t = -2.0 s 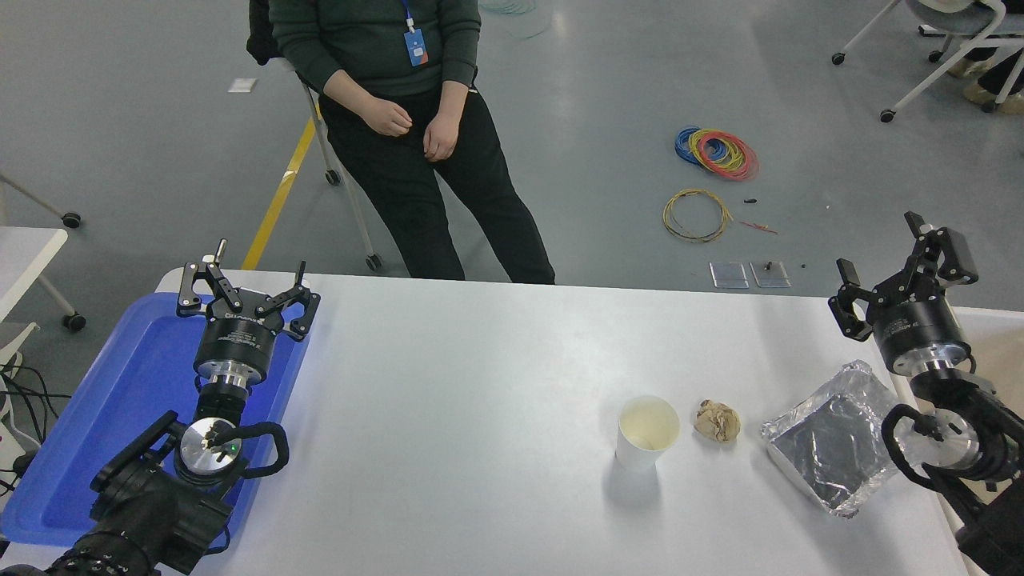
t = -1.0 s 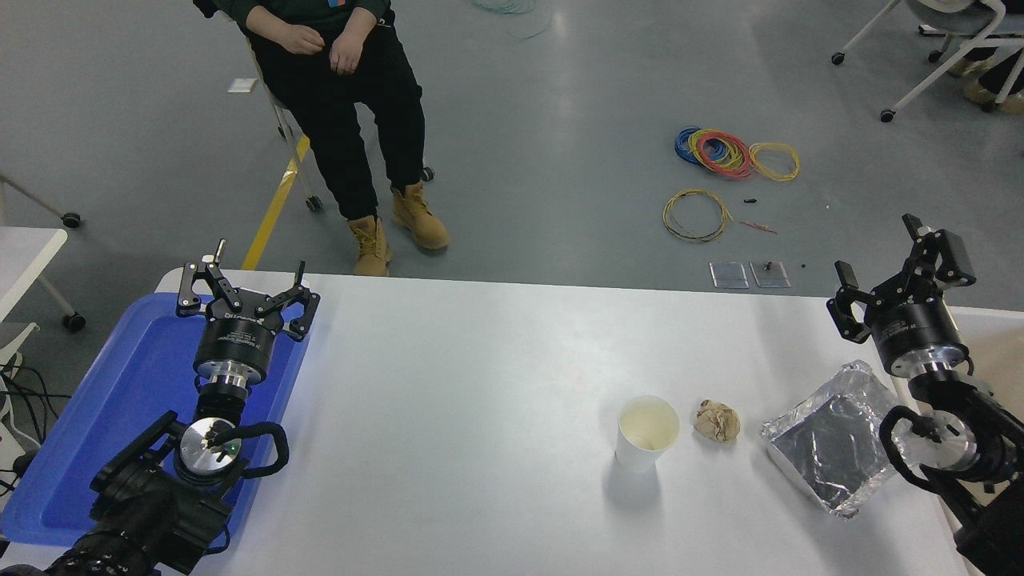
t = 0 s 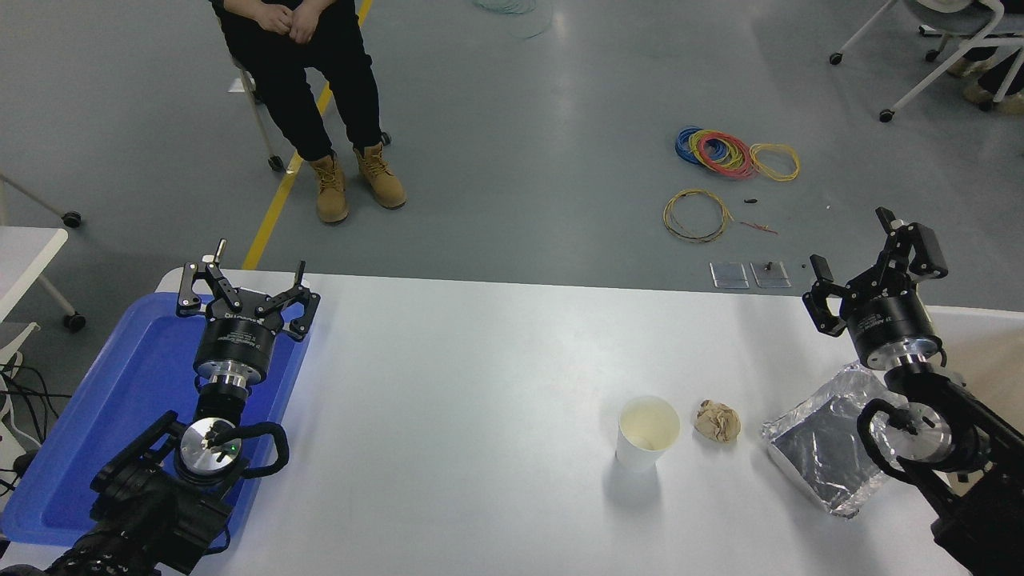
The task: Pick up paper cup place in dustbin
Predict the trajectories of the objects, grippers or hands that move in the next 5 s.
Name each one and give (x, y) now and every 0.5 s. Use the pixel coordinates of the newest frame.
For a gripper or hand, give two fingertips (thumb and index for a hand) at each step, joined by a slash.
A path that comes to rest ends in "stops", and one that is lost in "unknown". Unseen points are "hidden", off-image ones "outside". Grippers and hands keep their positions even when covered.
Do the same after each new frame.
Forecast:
human hand on the left: (293, 16)/(286, 30) (282, 8)/(277, 22) (280, 6)/(275, 20) (274, 17)/(268, 30) (270, 36)/(263, 50) (262, 46)/(256, 60) (245, 35)/(241, 50) (248, 54)/(249, 72) (255, 69)/(255, 87) (247, 55)/(247, 73) (240, 44)/(236, 58)
human hand on the right: (291, 32)/(298, 42) (282, 24)/(288, 34) (279, 27)/(285, 36) (274, 41)/(281, 51) (268, 60)/(274, 70) (256, 61)/(257, 72) (238, 48)/(237, 59) (244, 62)/(246, 76) (250, 73)/(254, 88) (241, 61)/(248, 75) (231, 41)/(240, 54)
robot's right gripper: (876, 212)/(816, 255) (897, 204)/(842, 252) (886, 176)/(874, 235) (856, 193)/(901, 233) (844, 231)/(916, 254) (780, 273)/(857, 288) (707, 316)/(782, 323) (669, 363)/(736, 364) (656, 415)/(717, 412) (659, 428)/(713, 424) (655, 434)/(707, 429)

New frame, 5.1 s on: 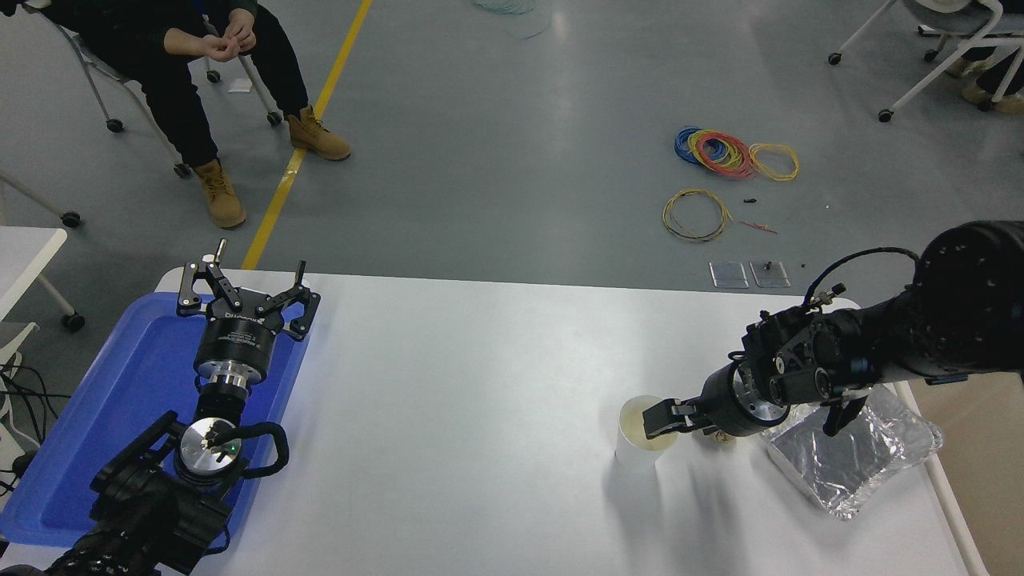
white paper cup: (645, 434) (651, 435) (664, 410) (691, 337) (730, 266) (757, 234) (851, 196) (1016, 197) hidden hidden (1011, 402)
human hand on the right: (229, 37)/(238, 50) (232, 26)/(238, 42) (236, 28)/(240, 43) (243, 33)/(245, 45) (245, 35)/(248, 46) (245, 34)/(248, 46) (245, 34)/(248, 45) (245, 32)/(248, 45) (245, 31)/(248, 45) (245, 32)/(248, 45) (256, 31)/(248, 45)
robot's right gripper: (653, 434)/(706, 429) (679, 435)/(679, 435) (680, 429)/(680, 429) (703, 350)/(703, 350) (760, 262)/(760, 262) (781, 235)/(781, 235) (871, 207)/(871, 207) outside outside outside outside

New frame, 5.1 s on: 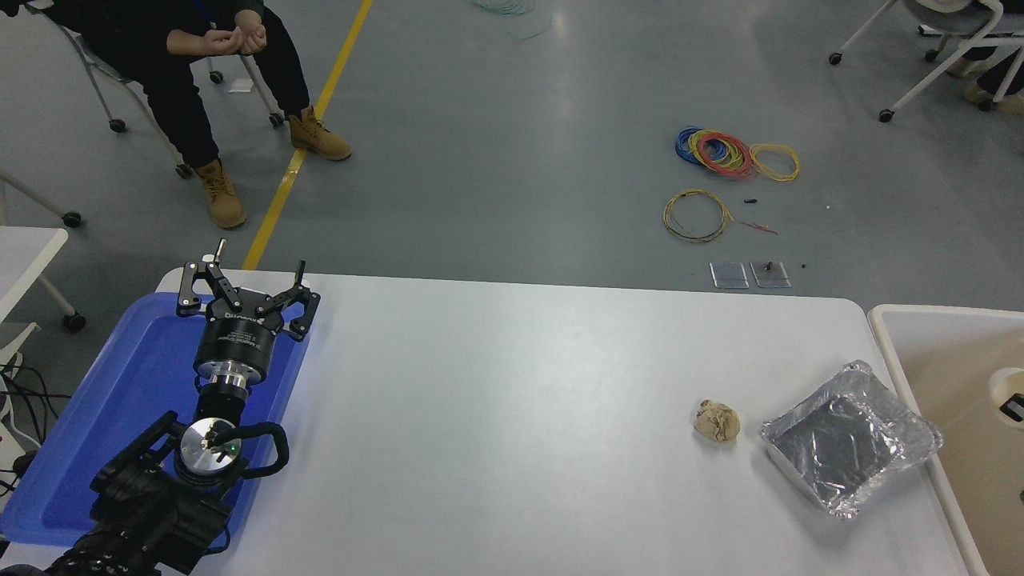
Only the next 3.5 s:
white paper cup: (1011, 402) (989, 440) (965, 478) hidden hidden hidden hidden hidden
robot's right gripper: outside outside (1015, 391)/outside (1022, 290)/outside (956, 192)/outside (871, 145)/(938, 174) (796, 207)/(869, 225) (755, 287)/(836, 293)

